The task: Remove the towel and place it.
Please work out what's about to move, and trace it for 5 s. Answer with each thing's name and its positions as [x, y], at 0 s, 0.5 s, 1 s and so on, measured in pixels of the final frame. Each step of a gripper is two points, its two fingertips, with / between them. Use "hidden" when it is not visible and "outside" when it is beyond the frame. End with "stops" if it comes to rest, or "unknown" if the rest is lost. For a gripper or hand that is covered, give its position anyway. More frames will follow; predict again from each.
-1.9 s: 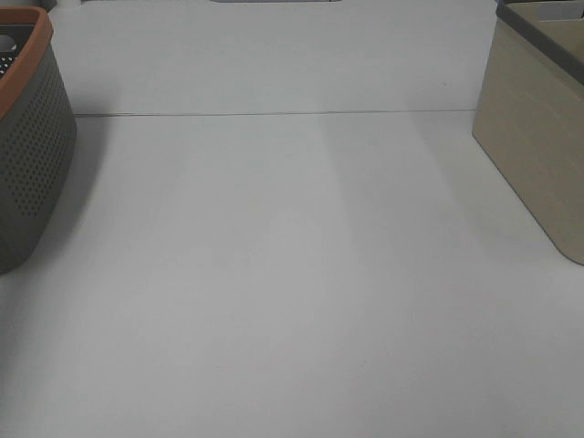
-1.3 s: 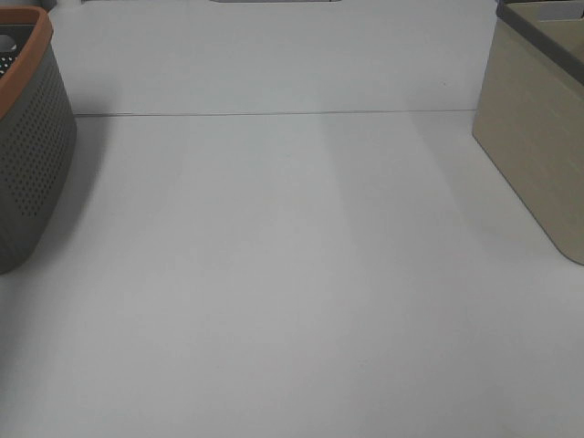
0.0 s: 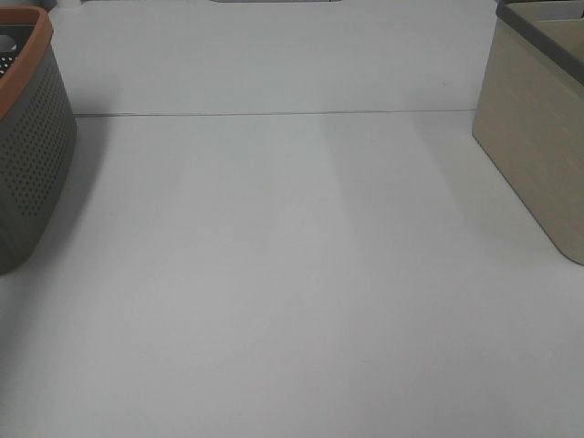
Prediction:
dark grey towel: hidden hidden hidden [13, 18] [51, 38] [108, 67] [155, 99] [207, 115] [223, 147] [224, 151] [224, 153]
right gripper: outside outside outside outside outside outside outside outside outside [461, 194]/[464, 217] [415, 196]/[410, 223]

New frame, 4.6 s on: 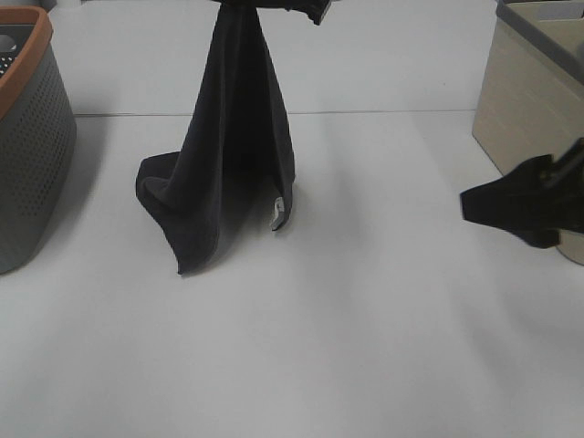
dark grey towel: [224, 151] [224, 154] [224, 157] [225, 160] [225, 161] [226, 159] [235, 137] [243, 115] [257, 98] [279, 87] [297, 71]
left gripper: [235, 4]/[242, 4] [235, 9]/[243, 9] [236, 14]/[244, 14] [237, 18]/[245, 19] [238, 19]/[245, 20] [243, 25]/[250, 26] outside outside outside outside outside
right gripper: [461, 194]/[464, 217] [403, 196]/[396, 225] [346, 197]/[329, 232] [292, 199]/[267, 239] [296, 203]/[276, 237] [289, 203]/[283, 212] [313, 155]/[310, 163] [337, 107]/[337, 115] [365, 62]/[367, 70] [401, 25]/[402, 31] [415, 0]/[418, 4]

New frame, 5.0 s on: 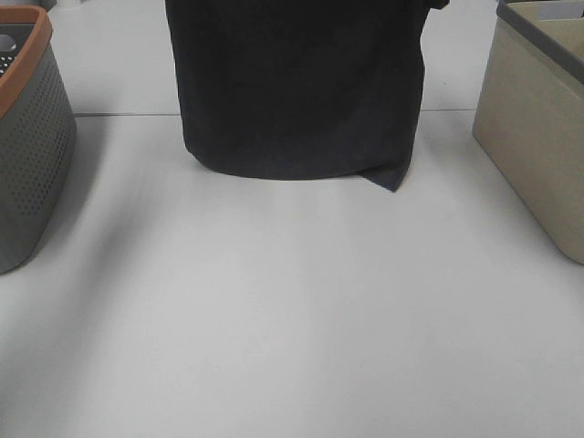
dark grey towel: [297, 71] [297, 62] [295, 89] [287, 153] [278, 191] [277, 214] [280, 222] stops
left gripper: outside outside [181, 52]/[180, 59] [175, 148]/[173, 155] [167, 229]/[165, 236] [164, 265]/[156, 276] [170, 256]/[159, 271] [173, 161]/[168, 177] outside outside outside
right gripper: [415, 0]/[418, 4] [407, 10]/[409, 15] [399, 48]/[401, 55] [391, 142]/[392, 150] [387, 223]/[388, 230] [387, 247]/[393, 271] [402, 227]/[415, 271] [421, 164]/[428, 212] [430, 72]/[427, 108] [433, 20]/[427, 44] outside

